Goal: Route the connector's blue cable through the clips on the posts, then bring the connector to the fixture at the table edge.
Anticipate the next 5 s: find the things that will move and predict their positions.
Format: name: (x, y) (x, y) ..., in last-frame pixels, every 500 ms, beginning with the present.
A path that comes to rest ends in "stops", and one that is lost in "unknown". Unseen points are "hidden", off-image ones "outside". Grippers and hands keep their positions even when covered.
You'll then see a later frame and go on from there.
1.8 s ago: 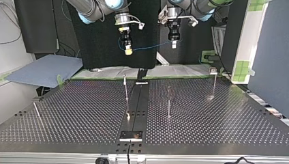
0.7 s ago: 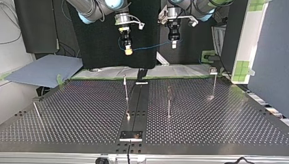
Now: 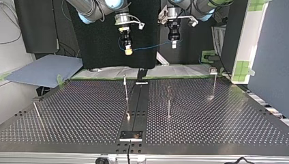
thin blue cable: (149, 47) (149, 47) (149, 47) (149, 47) (149, 47) (149, 47) (150, 45) (151, 43) stops
robot's right gripper: (129, 52) (129, 52) (129, 52) (129, 52) (129, 52) (129, 52) (129, 52) (135, 48) (136, 44) stops

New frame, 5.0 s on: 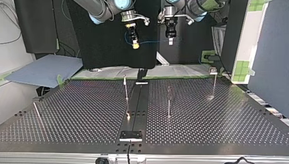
thin blue cable: (152, 42) (150, 52) (152, 62) (154, 70) (157, 75) (156, 80) (156, 84) (154, 86) (152, 87) (150, 87) (148, 93)
robot's left gripper: (171, 44) (171, 52) (178, 64) (188, 73) (196, 77) (191, 83) (192, 91) (190, 92) (191, 95) (189, 100) (189, 103)
robot's right gripper: (136, 46) (132, 57) (130, 67) (125, 75) (121, 81) (123, 84) (122, 88) (119, 90) (116, 91) (113, 93) (106, 96)

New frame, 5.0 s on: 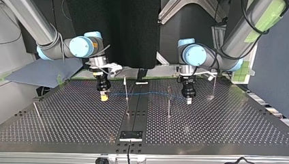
robot's left gripper: (189, 103) (188, 103) (186, 100) (184, 95) (180, 89) (176, 86) (177, 85) (176, 82) (175, 81) (175, 81) (170, 82)

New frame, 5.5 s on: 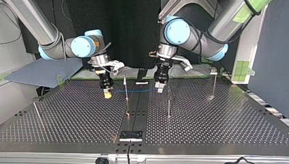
thin blue cable: (145, 91) (145, 91) (145, 91) (145, 91) (145, 91) (145, 91) (145, 88) (144, 83) (142, 79) (141, 77) (140, 75)
robot's left gripper: (159, 89) (159, 88) (157, 90) (157, 96) (159, 96) (160, 96) (155, 93) (149, 83) (148, 78) (146, 74) (143, 71)
robot's right gripper: (110, 94) (110, 94) (109, 94) (110, 94) (109, 93) (109, 94) (110, 92) (109, 83) (105, 79) (101, 78) (102, 75)

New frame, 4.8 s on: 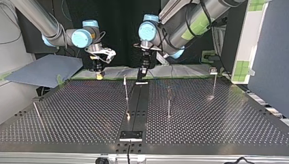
thin blue cable: (140, 75) (140, 74) (138, 75) (137, 77) (137, 78) (137, 80) (137, 81) (137, 81) (137, 82) (136, 83) (134, 85)
robot's left gripper: (144, 72) (142, 72) (140, 71) (136, 75) (138, 78) (138, 82) (139, 81) (139, 79) (141, 80) (141, 86) (142, 91)
robot's right gripper: (101, 75) (102, 76) (98, 78) (96, 78) (95, 79) (95, 79) (94, 80) (94, 80) (94, 79) (94, 80) (88, 81)

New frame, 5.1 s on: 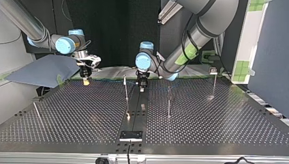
robot's left gripper: (142, 91) (142, 87) (135, 82) (135, 81) (131, 79) (131, 73) (128, 72) (128, 72) (129, 70) (137, 72) (142, 69)

